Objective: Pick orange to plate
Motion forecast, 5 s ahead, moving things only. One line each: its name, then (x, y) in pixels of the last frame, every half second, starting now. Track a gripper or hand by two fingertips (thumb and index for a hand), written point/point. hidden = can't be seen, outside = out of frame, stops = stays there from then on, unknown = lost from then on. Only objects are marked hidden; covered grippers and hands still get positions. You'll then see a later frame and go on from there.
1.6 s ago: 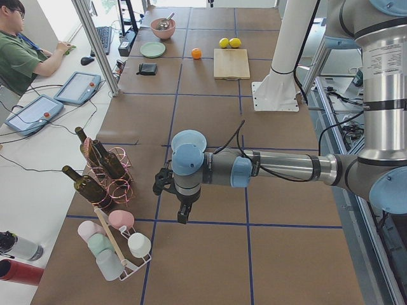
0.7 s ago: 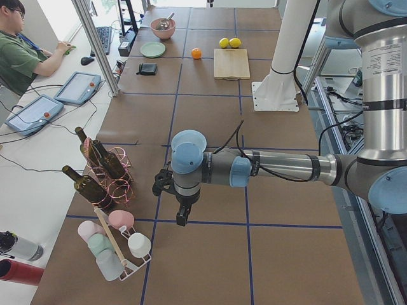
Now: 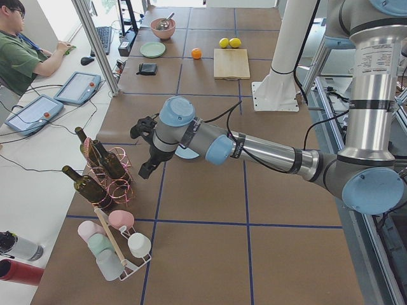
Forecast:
light blue plate: (189, 144) (189, 144) (189, 144) (189, 144) (189, 144) (189, 144) (188, 139) (190, 126) (193, 111) (196, 96) (196, 93)
robot's left gripper: (146, 177)/(163, 161) (143, 158)/(161, 147) (161, 157)/(173, 142) (178, 156)/(182, 141) (183, 165)/(185, 152) (185, 163)/(186, 157) (185, 155)/(186, 155) (180, 129)/(180, 128) (191, 106)/(191, 105) (196, 105)/(196, 103) (190, 106)/(193, 96)

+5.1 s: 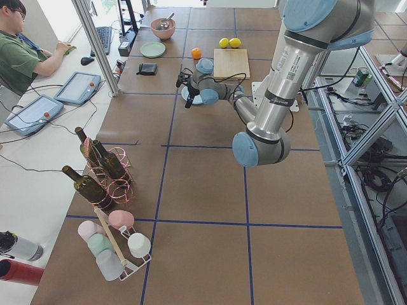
orange: (196, 53) (196, 53) (196, 53) (196, 53) (196, 53) (196, 53) (196, 53) (196, 53) (196, 53) (193, 58) (191, 65)
hand on the left: (60, 52)/(65, 52) (60, 52)/(65, 52) (60, 52)/(65, 52) (60, 52)/(65, 52) (60, 52)/(65, 52) (60, 52)/(66, 52) (61, 52)/(67, 52) (63, 50)/(68, 50) (65, 42)/(74, 41) stops
robot's left gripper: (186, 107)/(190, 96) (158, 123)/(170, 113) (143, 165)/(156, 151) (168, 205)/(176, 184) (178, 218)/(185, 195) (178, 219)/(185, 196) (178, 217)/(185, 195) stops
robot's right gripper: (203, 7)/(200, 2) (202, 7)/(199, 2) (200, 6)/(196, 2) (193, 13)/(190, 9) (191, 24)/(188, 19) (192, 40)/(190, 34) (195, 51)/(193, 43) (196, 56)/(194, 48) (196, 58)/(194, 50) (194, 59)/(192, 53) (190, 69)/(189, 63)

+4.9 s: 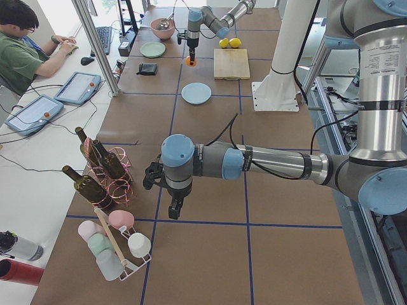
orange: (191, 61) (192, 76) (192, 87) (193, 89) stops
robot's left gripper: (176, 215)/(184, 193) (177, 215)/(184, 193) (177, 215)/(184, 193) (178, 215)/(185, 192) (178, 215)/(186, 192) (179, 215)/(186, 193) (183, 219)/(189, 196) (185, 221)/(192, 198) (187, 222)/(193, 199) stops
robot's right gripper: (190, 66)/(190, 60) (189, 82)/(190, 76) (192, 94)/(193, 87) (193, 96)/(195, 87) (186, 83)/(188, 75) (178, 53)/(178, 45) (182, 25)/(179, 19) (194, 9)/(191, 3) (208, 5)/outside stops

